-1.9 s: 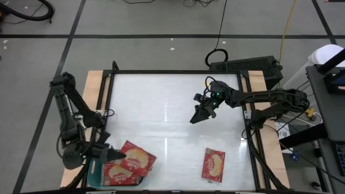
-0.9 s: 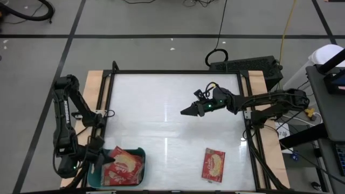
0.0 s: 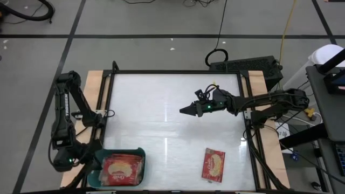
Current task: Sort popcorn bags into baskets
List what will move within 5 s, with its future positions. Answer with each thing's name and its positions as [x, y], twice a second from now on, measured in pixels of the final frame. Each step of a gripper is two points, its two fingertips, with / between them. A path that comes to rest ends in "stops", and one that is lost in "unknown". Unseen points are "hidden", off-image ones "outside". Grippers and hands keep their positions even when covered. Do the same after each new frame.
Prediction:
red popcorn bag: [213, 165] [213, 165] [213, 165] [213, 165] [213, 165] [213, 164] [211, 155] stops
robot's left gripper: [101, 165]/[103, 169] [100, 156]/[101, 160] [116, 141]/[117, 144] [131, 132]/[133, 134] [144, 137]/[146, 139] [147, 137]/[149, 139] [150, 129]/[152, 131] stops
robot's right gripper: [179, 111]/[179, 111] [179, 115]/[179, 114] [189, 126]/[190, 126] [211, 145]/[213, 144] [214, 154]/[216, 152] [213, 155]/[215, 153] [194, 141]/[196, 139] [205, 139]/[207, 137] [205, 149]/[207, 146] [194, 140]/[196, 139] [208, 144]/[211, 142]

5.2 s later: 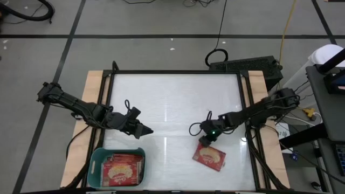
red popcorn bag: [209, 156] [209, 156] [209, 156] [208, 157] [207, 158] [200, 155] [188, 146] [184, 133] [184, 118] [192, 124] [199, 134]
robot's left gripper: [151, 130]/[153, 132] [151, 131]/[153, 133] [152, 128]/[154, 130] [152, 128]/[154, 130] [154, 123]/[156, 124] [163, 119]/[165, 122] [173, 125]/[176, 129] [171, 114]/[172, 119] [168, 110]/[169, 117] [169, 106]/[170, 112] [168, 107]/[169, 111]
robot's right gripper: [201, 144]/[203, 142] [205, 144]/[206, 143] [223, 154]/[224, 148] [222, 158]/[221, 149] [220, 156]/[219, 152] [210, 150]/[210, 150] [198, 141]/[198, 141] [198, 134]/[198, 134] [197, 115]/[197, 115] [196, 107]/[196, 107] [201, 119]/[201, 119]

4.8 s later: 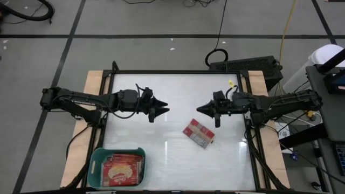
red popcorn bag: [199, 134] [199, 134] [199, 134] [198, 133] [197, 133] [196, 133] [197, 133] [196, 136] [195, 128] [194, 125] [196, 123]
robot's left gripper: [168, 104]/[170, 109] [168, 109]/[169, 113] [168, 110]/[169, 114] [167, 109]/[169, 112] [167, 107]/[169, 111] [168, 108]/[170, 111] [168, 107]/[170, 110] [169, 114]/[171, 119] [174, 113]/[176, 120] [175, 110]/[176, 118] [189, 113]/[190, 121]
robot's right gripper: [197, 110]/[197, 110] [208, 142]/[208, 139] [210, 149]/[208, 141] [211, 144]/[207, 137] [208, 142]/[204, 135] [208, 141]/[207, 139] [205, 142]/[205, 142] [202, 139]/[202, 139] [198, 128]/[198, 128] [197, 121]/[197, 121] [196, 121]/[196, 121]

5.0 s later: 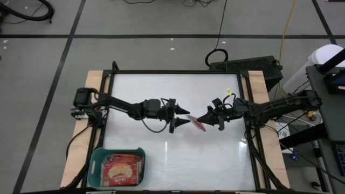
red popcorn bag: [196, 123] [194, 127] [187, 123] [165, 119] [159, 124] [156, 128] [156, 130] [156, 129] [156, 128] [163, 116] [170, 102]
robot's left gripper: [189, 113]/[190, 121] [190, 124]/[190, 125] [184, 122]/[184, 122] [162, 116]/[162, 116] [152, 123]/[152, 124] [152, 124]/[152, 124] [152, 127]/[153, 128] [153, 126]/[153, 126] [153, 125]/[153, 126] [150, 109]/[151, 114] [144, 97]/[145, 100]
robot's right gripper: [196, 121]/[196, 121] [197, 121]/[197, 121] [203, 119]/[203, 119] [181, 111]/[183, 107] [168, 118]/[171, 112] [170, 122]/[172, 116] [169, 122]/[170, 116] [159, 126]/[161, 121] [160, 124]/[160, 124] [166, 121]/[166, 120] [177, 99]/[177, 99]

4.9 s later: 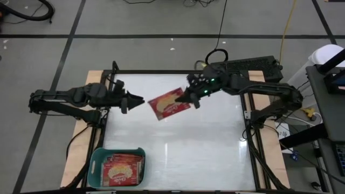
red popcorn bag: [169, 103] [175, 96] [179, 92] [180, 92] [169, 99] [154, 109] [154, 108] [154, 109] [133, 123] [122, 144] [121, 159]
robot's left gripper: [143, 99]/[145, 102] [151, 97]/[152, 101] [162, 100]/[163, 104] [158, 90]/[159, 94] [144, 82]/[144, 85] [145, 95]/[144, 97] [144, 102]/[142, 104] [142, 106]/[142, 106] [125, 112]/[124, 113] [113, 138]/[112, 138] [112, 153]/[112, 153]
robot's right gripper: [175, 102]/[175, 102] [182, 95]/[182, 94] [188, 93]/[188, 93] [188, 90]/[188, 89] [180, 101]/[180, 101] [162, 108]/[162, 108] [161, 107]/[161, 107] [161, 107]/[161, 107] [161, 111]/[162, 109] [162, 111]/[162, 108] [162, 115]/[162, 112]

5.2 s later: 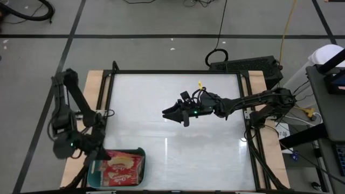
red popcorn bag: [121, 163] [120, 168] [119, 173] [118, 173] [120, 173] [121, 173] [121, 174] [118, 175] stops
robot's left gripper: [112, 158]/[111, 158] [110, 165]/[110, 166] [111, 168]/[111, 169] [107, 164]/[107, 168] [102, 163]/[102, 168] [100, 159]/[100, 162] [110, 166]/[109, 170] [106, 169]/[105, 173] [112, 158]/[111, 162] [119, 126]/[119, 128] [123, 106]/[123, 106]
robot's right gripper: [163, 116]/[162, 113] [163, 116]/[162, 113] [162, 110]/[163, 107] [162, 111]/[163, 108] [162, 112]/[162, 109] [162, 113]/[163, 110] [162, 115]/[163, 113] [162, 116]/[163, 113] [163, 116]/[163, 113] [165, 112]/[165, 112] [189, 97]/[189, 97]

